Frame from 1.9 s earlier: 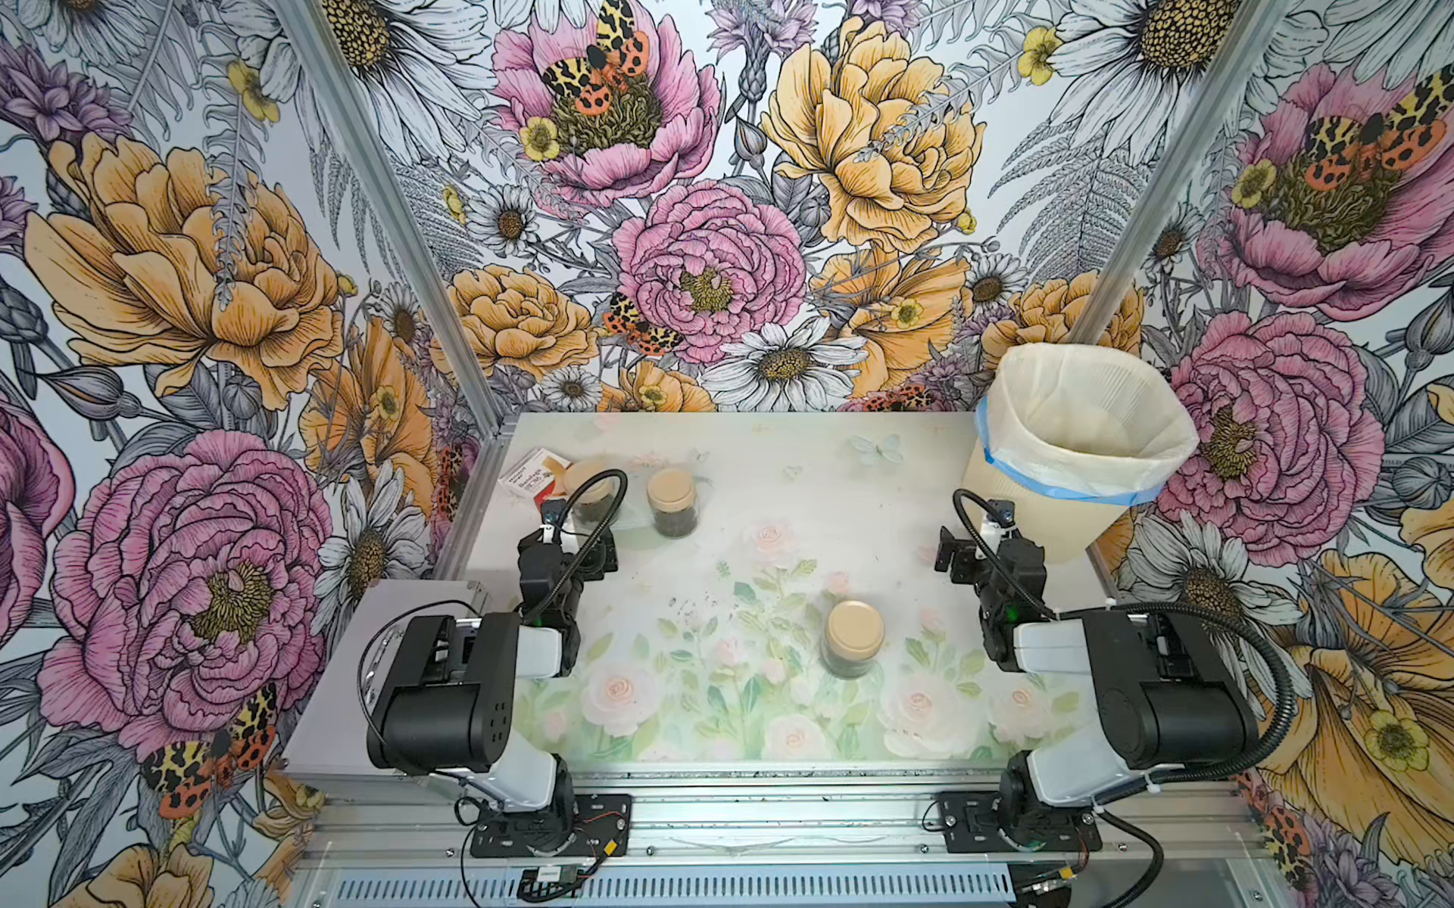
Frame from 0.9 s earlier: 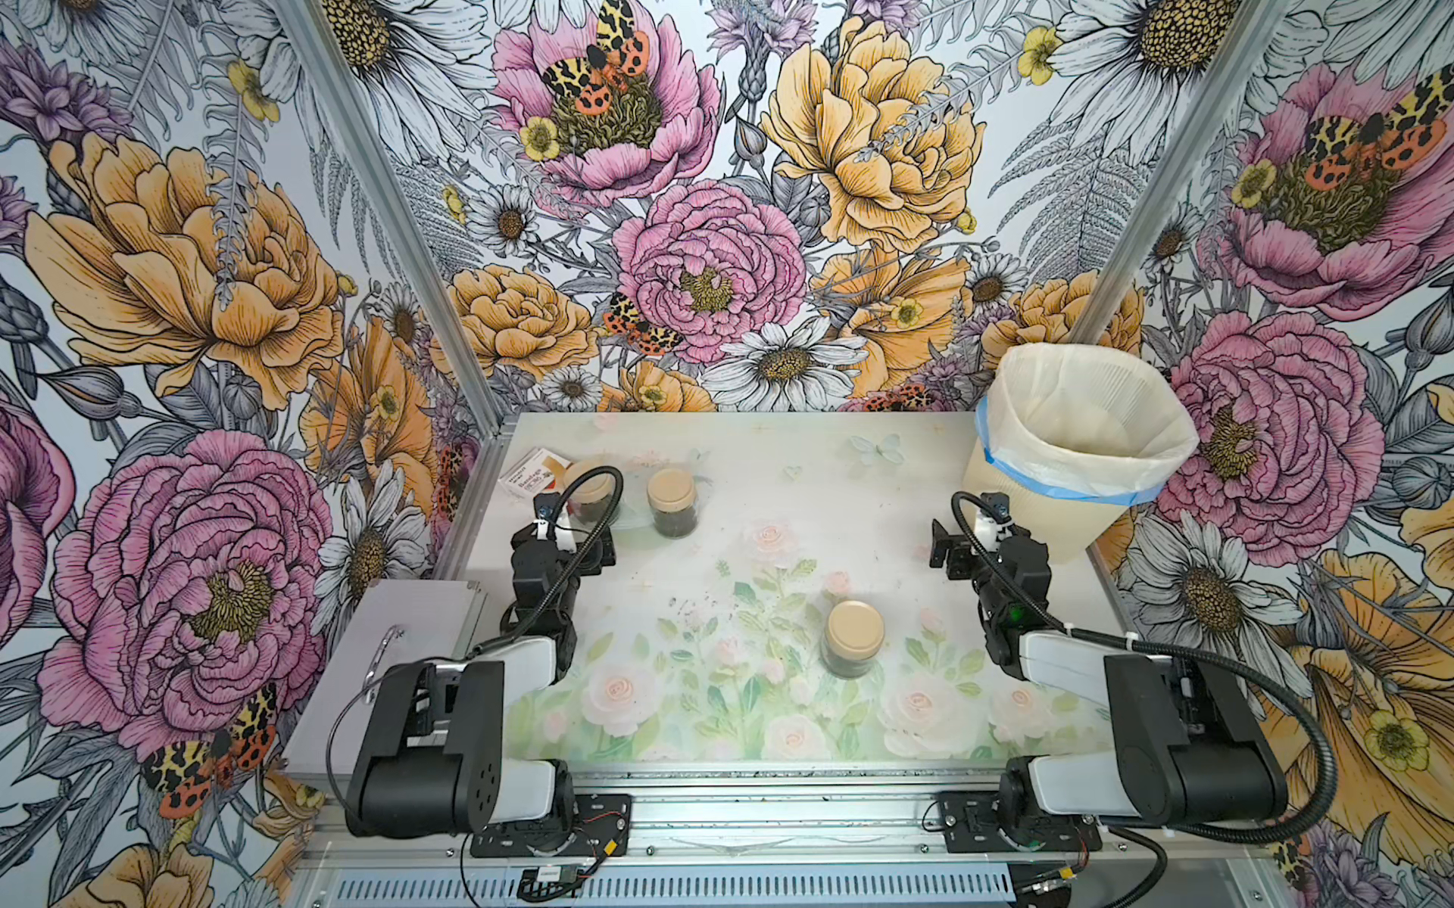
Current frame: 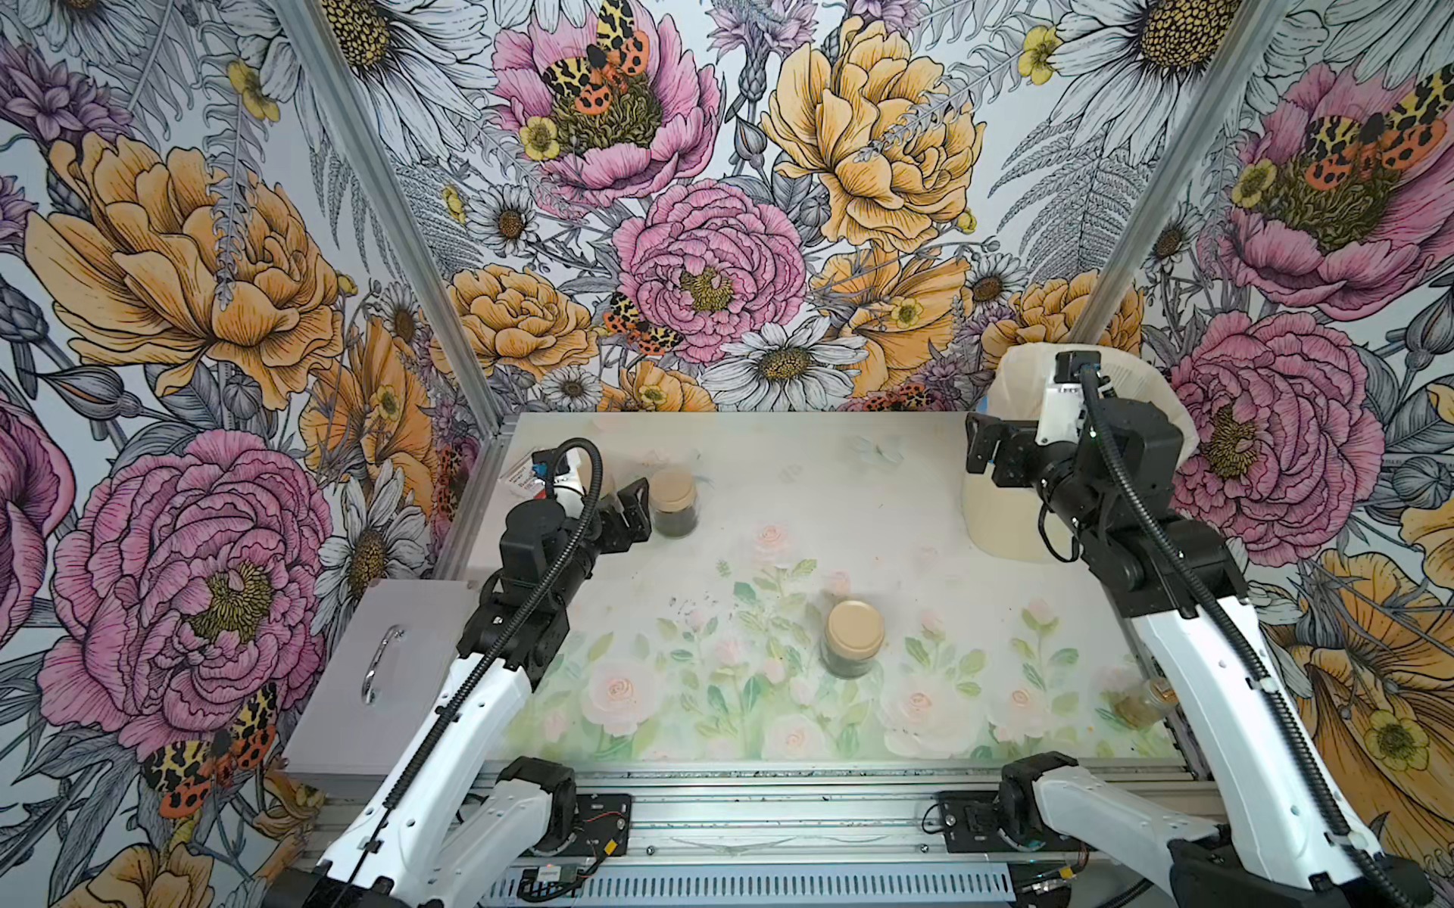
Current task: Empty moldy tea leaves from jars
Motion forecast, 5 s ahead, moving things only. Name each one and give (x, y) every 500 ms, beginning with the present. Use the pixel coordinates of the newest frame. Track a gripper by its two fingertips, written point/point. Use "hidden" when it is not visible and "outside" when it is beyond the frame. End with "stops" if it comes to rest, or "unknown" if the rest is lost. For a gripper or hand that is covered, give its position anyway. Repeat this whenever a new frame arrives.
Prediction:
cream lined trash bin with blue tape: (1072, 452) (1072, 452) (1072, 452) (1024, 454) (975, 457) (928, 458) (886, 453) (839, 449) (827, 449) stops
robot's left gripper: (586, 492)/(645, 484) (604, 499)/(660, 495) (607, 501)/(662, 497) (606, 502)/(661, 497) (605, 503)/(659, 497) (604, 507)/(658, 501) (604, 511)/(660, 505) (604, 512)/(660, 506) (605, 515)/(662, 508) (611, 516)/(668, 512) (664, 557)/(722, 564)
robot's right gripper: (968, 418)/(1045, 420) (992, 385)/(1057, 389) (991, 399)/(1028, 401) (999, 415)/(1003, 415) (982, 419)/(986, 419) (861, 417)/(865, 416) (810, 433)/(814, 431) (779, 449)/(782, 446) (739, 456)/(781, 421) (772, 412)/(837, 377) (846, 592)/(910, 566)

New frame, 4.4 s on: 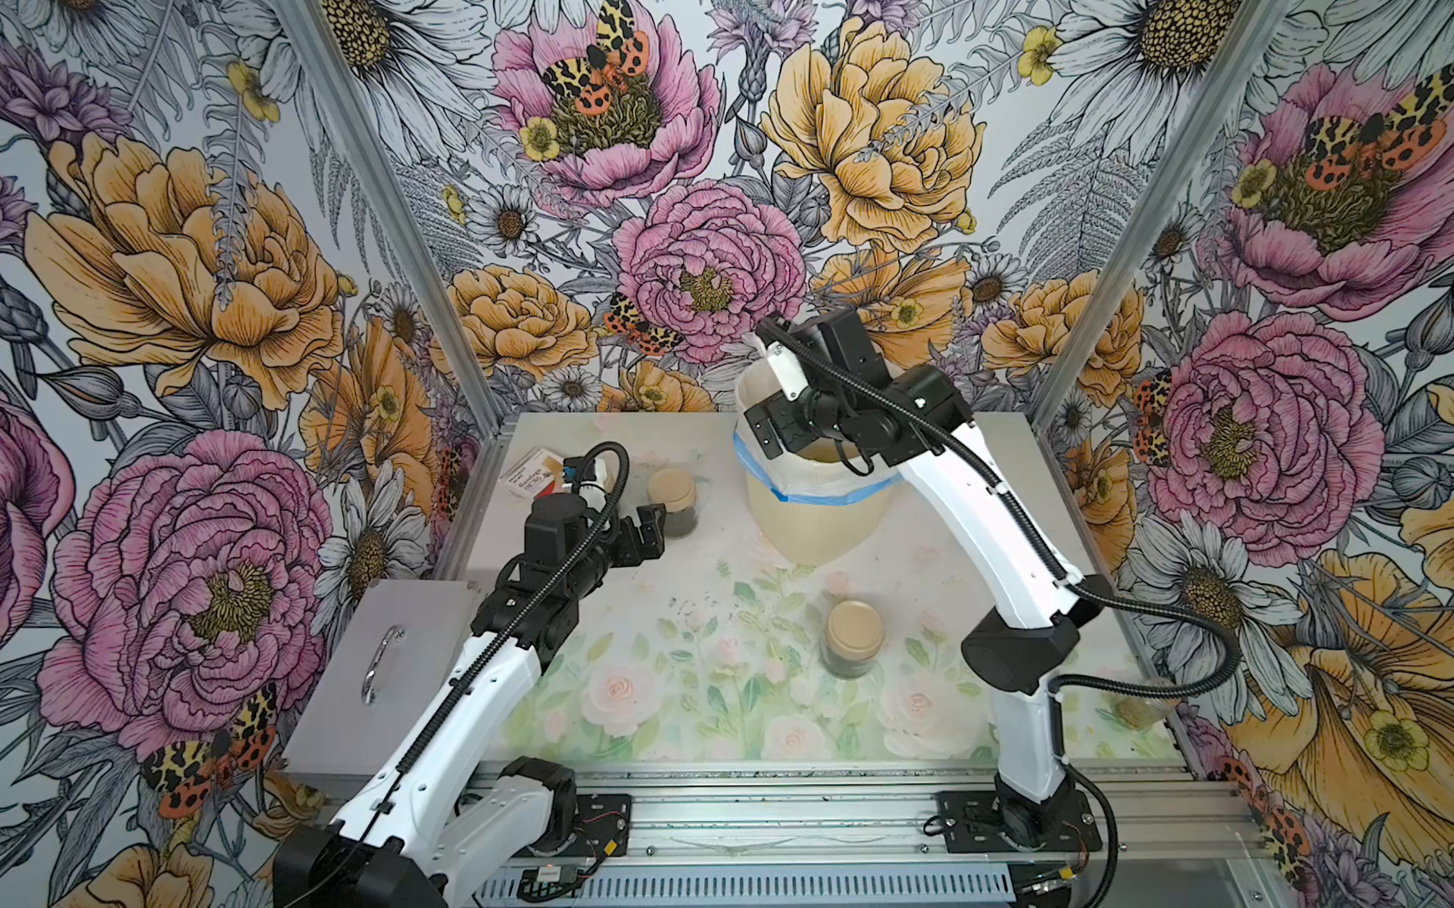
glass jar of tea leaves: (852, 642) (852, 642) (852, 642) (852, 642) (852, 642) (848, 644) (845, 646) (838, 640) (830, 624) (830, 616) (830, 612)
robot's left gripper: (607, 516)/(664, 510) (652, 545)/(711, 549) (689, 598)/(749, 608) (670, 608)/(729, 614) (668, 609)/(728, 616) (668, 610)/(727, 617) (668, 614)/(727, 621) (731, 630)/(780, 668) (782, 607)/(821, 664) (815, 592)/(849, 651) (819, 589)/(851, 646)
robot's right gripper: (753, 422)/(812, 385) (840, 550)/(906, 523) (843, 638)/(905, 617) (823, 623)/(882, 609) (819, 643)/(877, 627) (814, 648)/(871, 631) (817, 648)/(866, 634) (814, 642)/(864, 632) (801, 625)/(847, 623) (803, 613)/(846, 618) (802, 609)/(845, 614)

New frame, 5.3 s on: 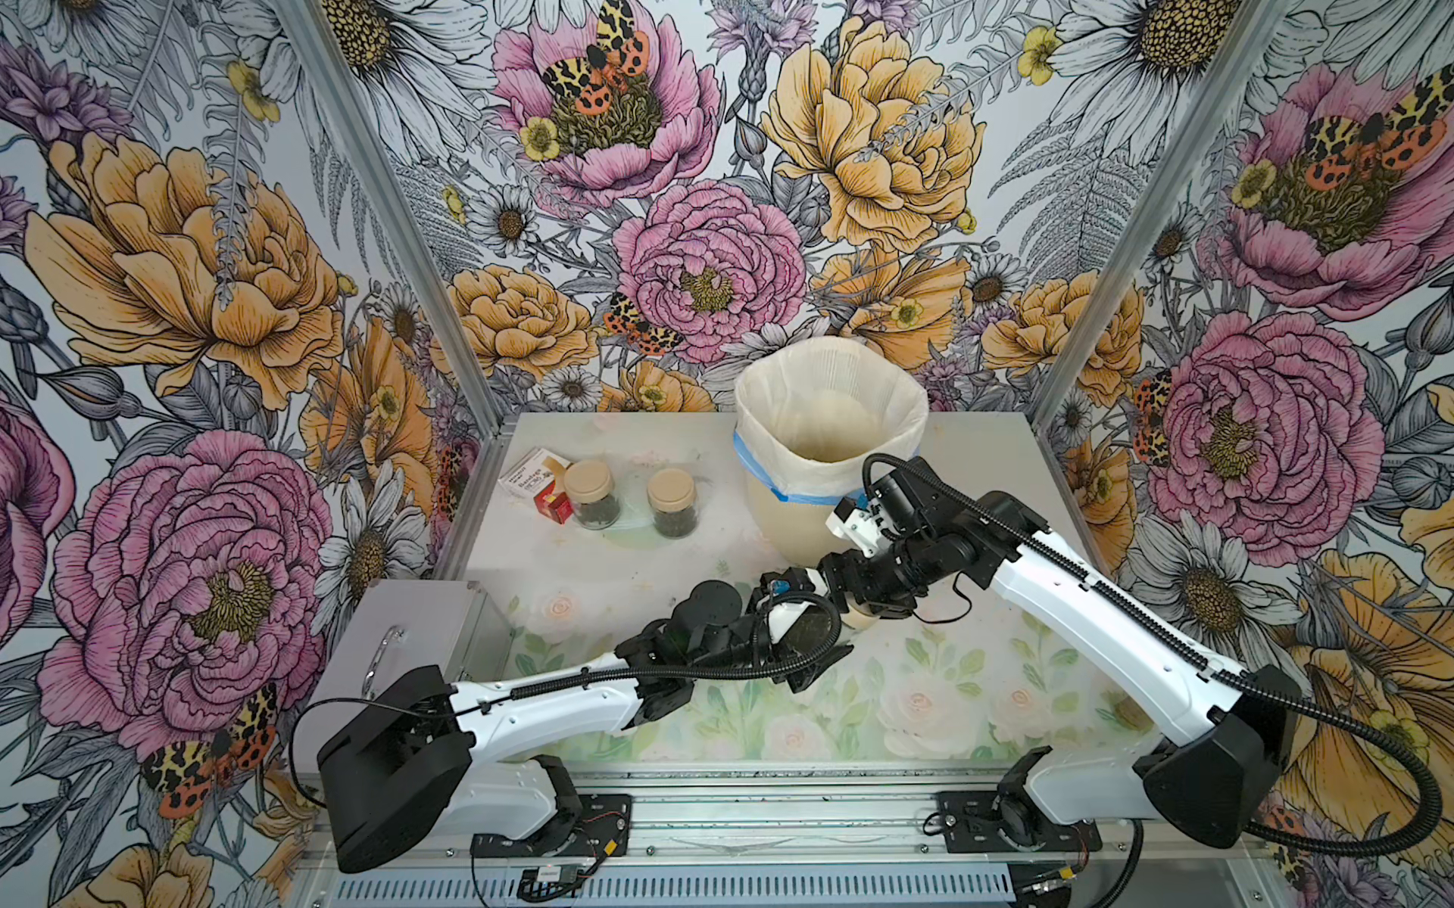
glass jar of tea leaves: (827, 613) (827, 613) (829, 615) (818, 611) (807, 606) (804, 602) stops
beige jar lid: (852, 602) (852, 602) (854, 604) (838, 592) (827, 586) stops
robot's left gripper: (818, 590)/(849, 646) (817, 588)/(848, 645) (820, 593)/(849, 649) (817, 588)/(847, 642) (806, 588)/(838, 640) (800, 584)/(833, 637) (784, 579)/(819, 635) (782, 575)/(816, 629) (783, 566)/(818, 620) stops
robot's right gripper: (801, 610)/(843, 615) (799, 610)/(840, 614) (800, 614)/(842, 618) (800, 624)/(848, 630) (807, 628)/(854, 635) (833, 625)/(878, 630) (842, 587)/(884, 612) (819, 551)/(868, 588) (818, 550)/(869, 585) (806, 547)/(857, 581) (802, 557)/(848, 586)

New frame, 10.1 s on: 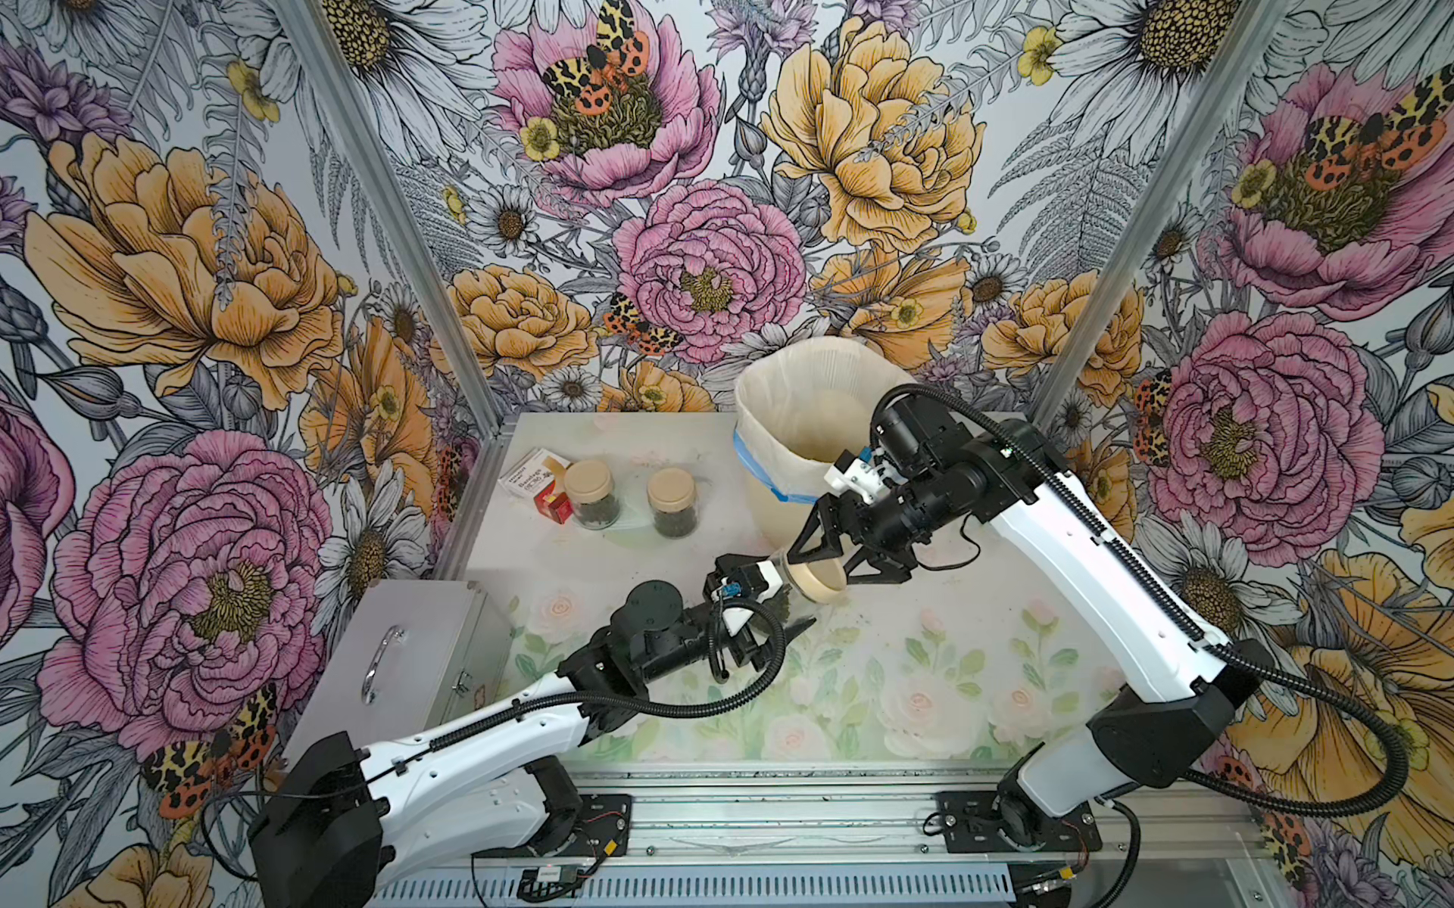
glass jar of tea leaves: (791, 590) (793, 592) (791, 590) (782, 586) (774, 582) (762, 578) (737, 574) (730, 550) (754, 472) (779, 409) (798, 384)
beige jar lid: (816, 574) (820, 579) (820, 577) (860, 585) (900, 593) (932, 602) stops
robot's left gripper: (780, 560)/(812, 618) (783, 566)/(814, 624) (782, 564)/(814, 622) (779, 558)/(812, 615) (773, 552)/(807, 608) (751, 555)/(788, 609) (722, 553)/(763, 603) (720, 540)/(762, 590) (731, 460)/(778, 501) (754, 393)/(802, 426) (770, 378)/(813, 412)
robot's right gripper: (792, 560)/(838, 580) (798, 571)/(843, 581) (800, 569)/(842, 571) (816, 545)/(856, 550) (882, 572)/(923, 588) (910, 591)/(959, 607) (914, 609)/(964, 622) (906, 608)/(964, 624) (914, 576)/(972, 597) (913, 482)/(966, 502) (919, 495)/(968, 518)

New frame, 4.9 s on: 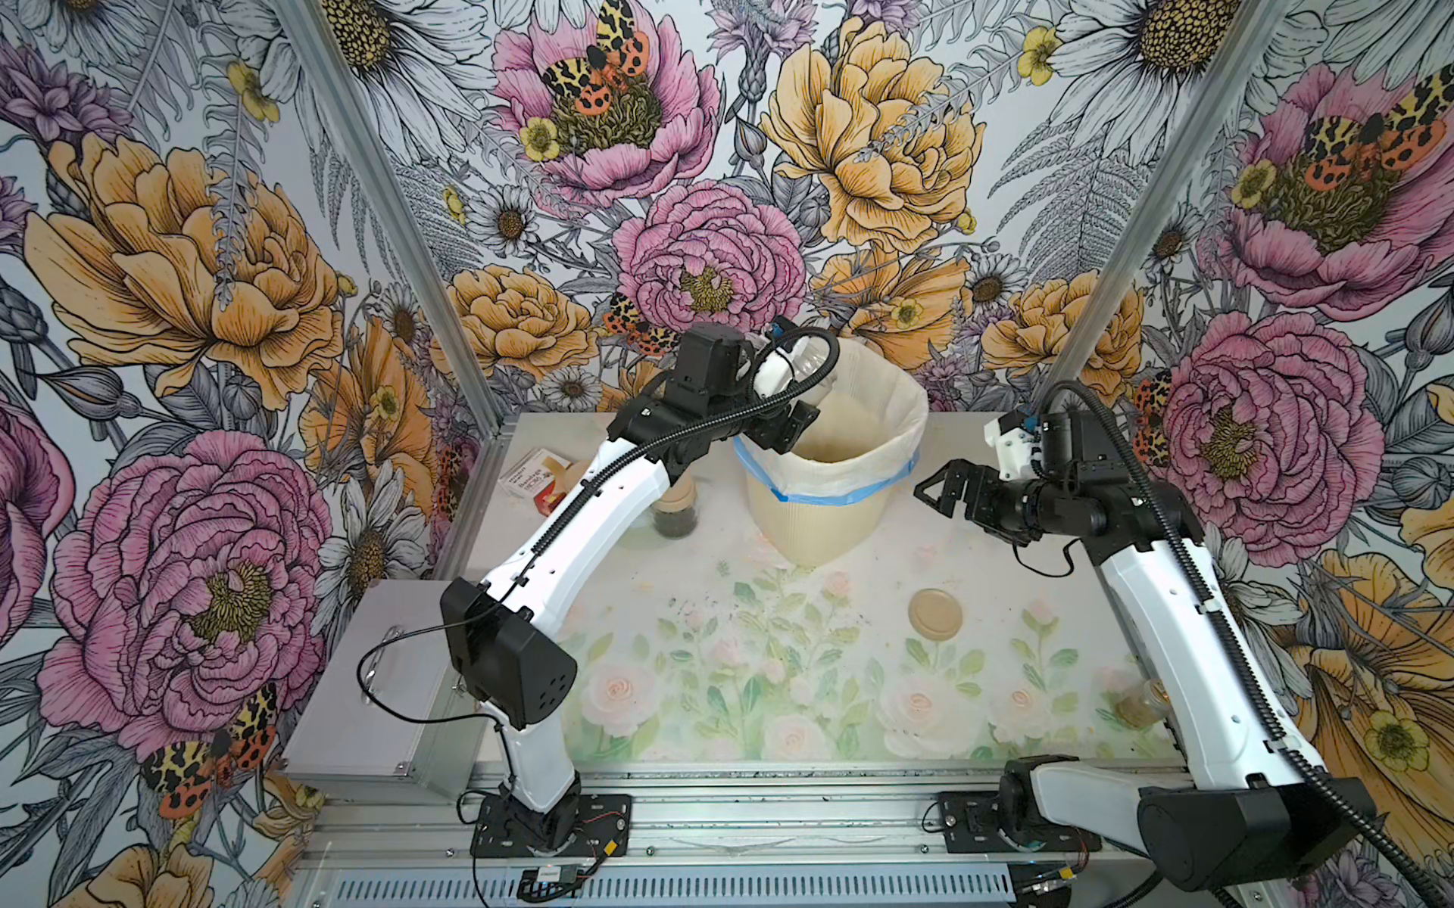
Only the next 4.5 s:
glass jar of tea leaves: (797, 384) (802, 388) (817, 383) (830, 381) (831, 381) (827, 379) (823, 380) (817, 381) stops
robot's left gripper: (770, 379)/(814, 412) (774, 385)/(814, 421) (791, 382)/(833, 417) (803, 385)/(846, 418) (805, 387)/(848, 418) (808, 391)/(852, 421) (802, 384)/(850, 419) (789, 387)/(837, 425) (796, 354)/(846, 395) (798, 351)/(847, 393)
robot's right gripper: (918, 491)/(968, 513) (914, 439)/(947, 470) (855, 373)/(881, 408) (820, 368)/(847, 402) (813, 364)/(839, 398) (806, 363)/(830, 393) (804, 359)/(826, 395) (820, 345)/(835, 387) (816, 353)/(824, 399) (821, 353)/(824, 401)

